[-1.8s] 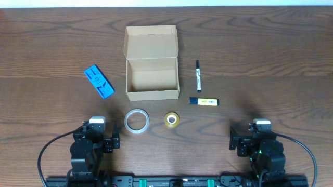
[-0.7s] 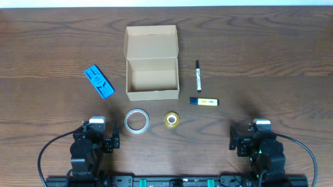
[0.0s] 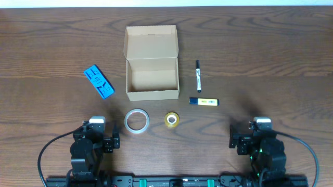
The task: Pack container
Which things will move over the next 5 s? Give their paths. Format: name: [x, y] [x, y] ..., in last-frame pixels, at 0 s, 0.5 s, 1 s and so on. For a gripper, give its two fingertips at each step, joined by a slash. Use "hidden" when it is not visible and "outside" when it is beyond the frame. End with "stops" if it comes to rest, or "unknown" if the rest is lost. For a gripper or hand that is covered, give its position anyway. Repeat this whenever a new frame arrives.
black and white marker: [198, 76] [198, 76] [198, 76] [198, 76] [198, 76] [198, 76] [199, 76] [199, 66] hidden hidden [156, 82]
robot's right gripper: [232, 125]/[258, 125] [224, 86]/[253, 82] [198, 52]/[225, 52] [186, 66]/[210, 67] [189, 71]/[208, 71] [194, 77]/[209, 78] [199, 79]/[200, 79] [199, 72]/[199, 72] [165, 55]/[165, 55] [156, 75]/[156, 75] [155, 79]/[158, 75]

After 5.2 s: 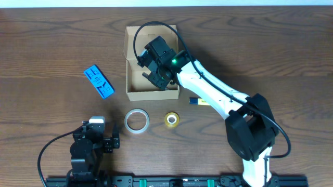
yellow highlighter with dark cap: [204, 102] [204, 102] [204, 102] [204, 102] [204, 102] [205, 105] [197, 97] [180, 75] [167, 66] [159, 76] [158, 77]
robot's right gripper: [154, 80]/[159, 73] [167, 80]/[180, 66] [198, 96]/[214, 84] [198, 110]/[216, 95] [197, 108]/[214, 94] [204, 106]/[204, 106] [201, 104]/[203, 103] [184, 69]/[186, 68] [154, 70]/[156, 68] [155, 81]/[157, 79] [147, 74]/[154, 65]

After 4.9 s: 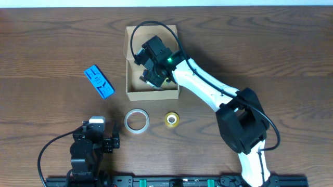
small yellow tape roll: [172, 119] [172, 119] [172, 119] [172, 119] [172, 119] [172, 119] [175, 120] hidden [163, 83] [160, 75] [164, 80]
robot's right gripper: [149, 77]/[154, 69] [151, 73]/[164, 61] [177, 104]/[198, 93] [174, 119]/[198, 119] [170, 117]/[191, 122] [173, 121]/[188, 125] [180, 123]/[182, 124] [177, 116]/[179, 116] [168, 73]/[170, 73] [163, 75]/[165, 74] [159, 79]/[169, 74]

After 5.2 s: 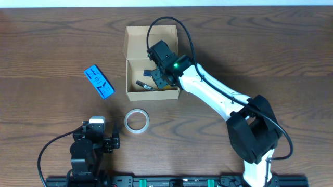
robot's left gripper: [88, 123]/[114, 124] [88, 123]/[114, 124] [88, 123]/[115, 124] [88, 123]/[114, 124] [81, 120]/[108, 117] [82, 94]/[108, 86] [73, 76]/[97, 66] [78, 92]/[94, 75] [84, 81]/[101, 66] [89, 90]/[107, 75] [95, 88]/[103, 81]
robot's right gripper: [157, 78]/[168, 72] [151, 73]/[175, 60] [186, 103]/[211, 88] [204, 129]/[229, 117] [206, 131]/[230, 120] stops

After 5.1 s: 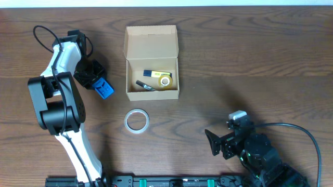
blue whiteboard eraser: [98, 83] [110, 81] [130, 75] [149, 69] [153, 74] [154, 82] [155, 85] stops
robot's left gripper: [95, 88]/[103, 81] [91, 83]/[100, 76] [111, 65]/[124, 64] [143, 64]/[154, 71] [147, 70]/[156, 78] [148, 72]/[158, 82] [132, 60]/[155, 72] [105, 80]/[134, 78] [109, 122]/[132, 107] [123, 137]/[139, 117] [127, 143]/[140, 122]

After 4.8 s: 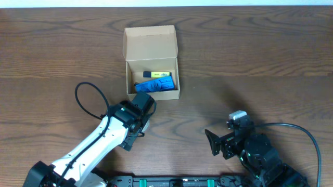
large clear tape roll: [137, 121] [137, 121] [137, 121] [140, 122] [140, 123] [130, 115] [134, 77] [146, 67] [150, 74] [148, 77] [147, 78]
robot's left gripper: [127, 141]/[140, 121] [128, 140]/[139, 118] [134, 137]/[139, 126] [137, 134]/[138, 131] [135, 134]/[136, 133] [123, 124]/[124, 123] [124, 76]/[125, 76] [137, 75]/[138, 75] [136, 79]/[143, 77] [129, 79]/[152, 73] [129, 66]/[153, 60]

